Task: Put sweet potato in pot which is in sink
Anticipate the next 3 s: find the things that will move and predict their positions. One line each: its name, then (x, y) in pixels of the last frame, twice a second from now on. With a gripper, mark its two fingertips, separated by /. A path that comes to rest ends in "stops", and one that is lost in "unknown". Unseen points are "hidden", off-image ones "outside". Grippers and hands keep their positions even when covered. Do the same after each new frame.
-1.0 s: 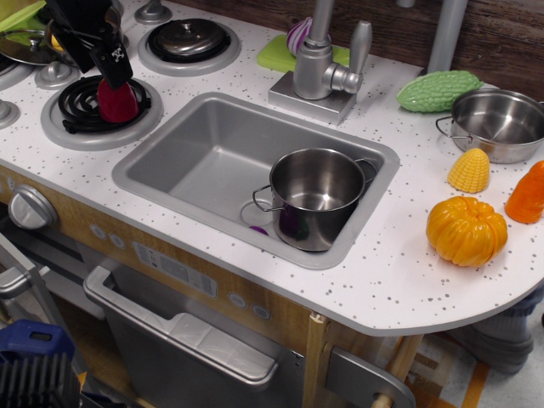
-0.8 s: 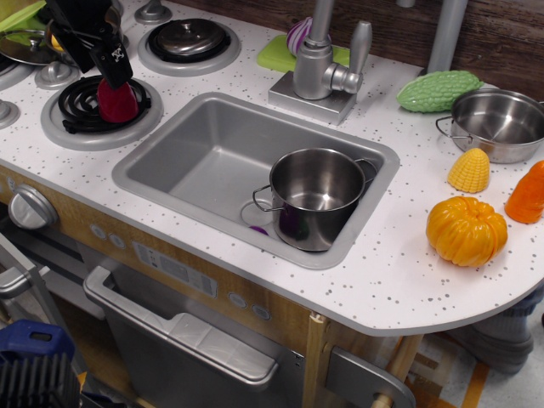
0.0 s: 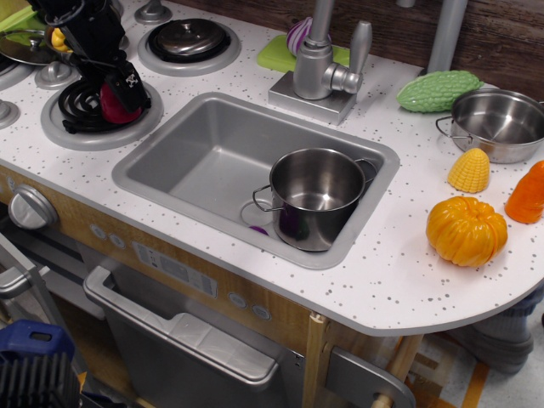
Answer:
dark red toy sweet potato piece: (121, 101) (133, 99) (180, 91) (233, 82) (256, 99) (271, 105) (282, 105)
black robot gripper: (134, 107)/(104, 90) (146, 106)/(121, 92) (195, 94)/(164, 84) (251, 86)/(213, 81) (275, 105)/(235, 102) (291, 110)/(250, 108) (303, 110)/(261, 109)

